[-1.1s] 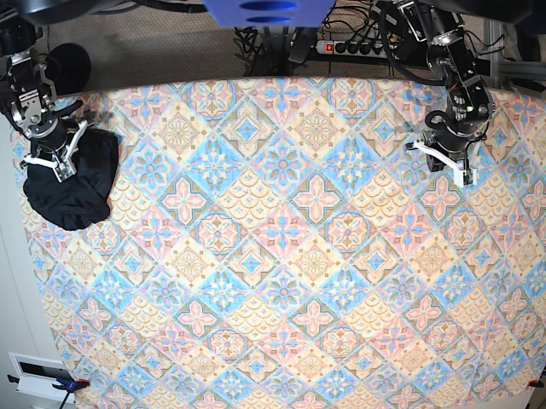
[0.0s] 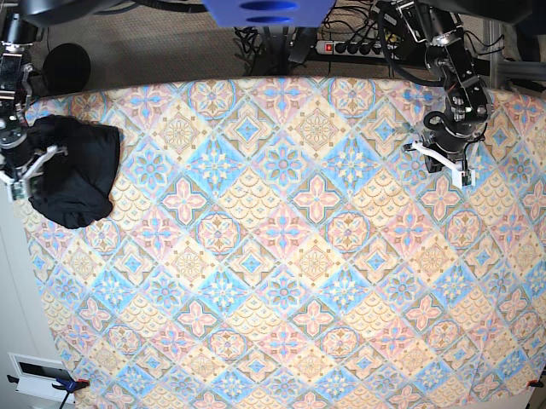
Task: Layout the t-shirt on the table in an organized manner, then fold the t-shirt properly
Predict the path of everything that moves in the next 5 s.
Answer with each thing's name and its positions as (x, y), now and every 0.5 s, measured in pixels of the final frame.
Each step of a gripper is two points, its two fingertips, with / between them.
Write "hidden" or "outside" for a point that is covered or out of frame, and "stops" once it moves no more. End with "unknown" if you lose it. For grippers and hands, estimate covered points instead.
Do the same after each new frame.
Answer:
robot's left gripper: (427, 166)/(427, 166) (419, 168)/(419, 168) (419, 168)/(419, 168) (418, 169)/(418, 169) (416, 173)/(416, 173) (411, 177)/(411, 177) (411, 177)/(411, 177) (414, 177)/(414, 177) (414, 177)/(414, 177) (414, 177)/(414, 177) (413, 170)/(413, 170)
robot's right gripper: (41, 188)/(38, 189) (107, 193)/(107, 193) (142, 169)/(142, 169) (124, 149)/(124, 149) (110, 130)/(110, 130) (81, 129)/(81, 129) (70, 185)/(70, 185) (65, 143)/(65, 143) (65, 141)/(65, 141) (116, 147)/(115, 147) (87, 151)/(87, 151)

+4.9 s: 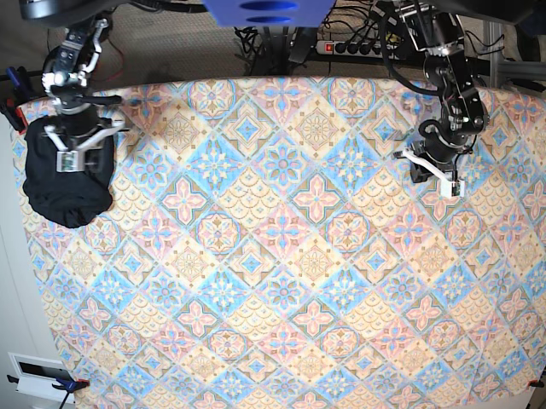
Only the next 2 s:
robot's left gripper: (411, 175)/(411, 175) (432, 136)/(432, 136) (431, 61)/(431, 61) (396, 9)/(396, 9) (355, 50)/(355, 50)
robot's right gripper: (100, 161)/(99, 161) (89, 101)/(89, 101) (110, 16)/(110, 16) outside (186, 38)/(186, 38)

